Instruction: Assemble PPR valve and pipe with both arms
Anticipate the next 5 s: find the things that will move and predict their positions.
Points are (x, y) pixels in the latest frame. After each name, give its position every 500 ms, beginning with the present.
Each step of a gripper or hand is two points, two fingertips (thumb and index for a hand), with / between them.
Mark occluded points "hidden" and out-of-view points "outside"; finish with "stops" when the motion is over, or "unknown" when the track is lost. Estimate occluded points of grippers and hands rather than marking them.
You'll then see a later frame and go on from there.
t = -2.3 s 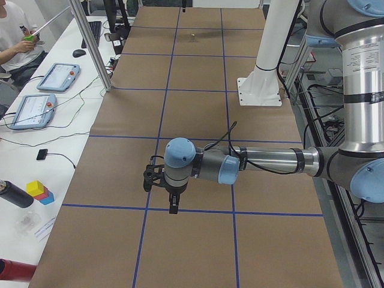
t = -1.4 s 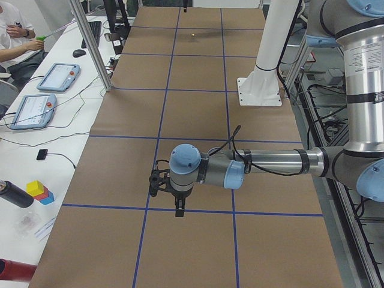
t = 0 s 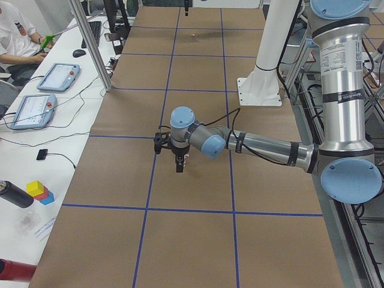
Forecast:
white PPR valve: (182, 159) (182, 159) (182, 159) (182, 159) (184, 152) (183, 135) (179, 109) (175, 83) stops
hand on the left: (46, 54)/(47, 57) (42, 61)/(44, 64) (41, 64)/(43, 67) stops
robot's left gripper: (179, 171)/(179, 154) (181, 159)/(182, 144) (181, 161)/(182, 147) (180, 162)/(181, 149) (182, 157)/(182, 151) (181, 131)/(181, 126) (179, 95)/(179, 91) (174, 80)/(174, 76) stops
robot's right gripper: (186, 15)/(186, 10) (186, 16)/(185, 11) (186, 18)/(185, 13) (187, 18)/(185, 14) (187, 19)/(186, 15) (187, 19)/(186, 15) stops

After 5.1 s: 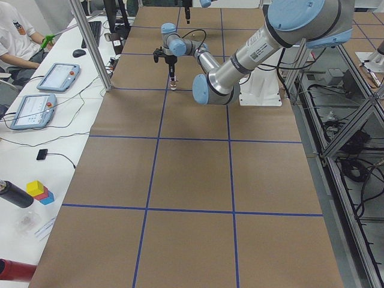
small metal pipe fitting: (193, 37) (193, 37) (193, 37) (193, 37) (193, 37) (193, 37) (193, 37) (193, 37) (193, 37) (189, 38) (185, 39)
robot's left gripper: (173, 80)/(173, 77) (173, 82)/(173, 78) (172, 83)/(172, 76) (172, 82)/(172, 73) (181, 97)/(182, 86) (185, 108)/(186, 96) (186, 109)/(187, 97) (186, 109)/(187, 97) (186, 109)/(187, 97) (186, 108)/(187, 97) (181, 114)/(184, 101)
robot's right gripper: (188, 22)/(187, 18) (188, 22)/(187, 18) (188, 22)/(187, 18) (188, 22)/(186, 18) (189, 26)/(187, 21) (191, 34)/(189, 29) (193, 36)/(191, 32) (193, 36)/(191, 33) (193, 36)/(192, 34) (193, 36)/(192, 34) (186, 37)/(185, 36)

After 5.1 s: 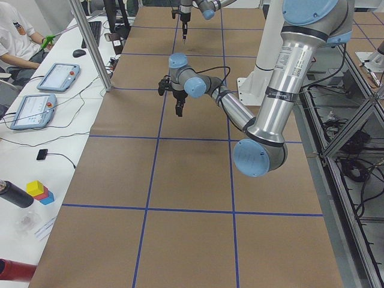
small metal pipe fitting: (184, 40) (179, 53) (173, 66) (172, 71) (172, 72) (171, 73) stops
robot's left gripper: (180, 117)/(183, 104) (175, 140)/(181, 126) (175, 153)/(181, 139) stops
robot's right gripper: (184, 38)/(183, 36) (176, 51)/(176, 50) (172, 64)/(173, 63) (171, 70)/(172, 68) (171, 72)/(172, 70) stops

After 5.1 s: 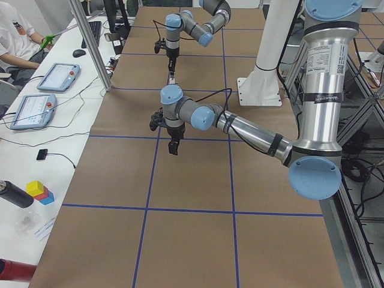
robot's right gripper: (172, 74)/(173, 71) (172, 74)/(172, 71) (172, 74)/(172, 72) (172, 75)/(173, 72) (171, 75)/(172, 73) (171, 76)/(172, 73) (171, 76)/(172, 74) (171, 77)/(172, 73) (171, 77)/(172, 72) (170, 73)/(172, 66) (172, 55)/(174, 48)

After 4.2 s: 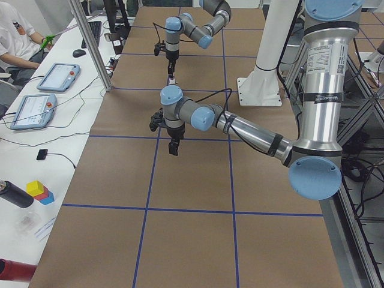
robot's left gripper: (176, 154)/(181, 140) (175, 154)/(181, 139) (173, 155)/(179, 139) (168, 168)/(176, 152) (164, 183)/(172, 164) (165, 186)/(173, 167) (169, 190)/(177, 170) (172, 202)/(177, 182) (168, 194)/(175, 174) (167, 189)/(175, 170) (167, 189)/(175, 170)
robot's right gripper: (171, 77)/(172, 71) (171, 65)/(173, 58) (174, 44)/(175, 38) (179, 24)/(177, 17) (184, 15)/(182, 10) (184, 15)/(183, 9) (187, 14)/(186, 8) (185, 9)/(185, 4) (186, 9)/(186, 4) (187, 9)/(186, 4) (189, 9)/(189, 5)

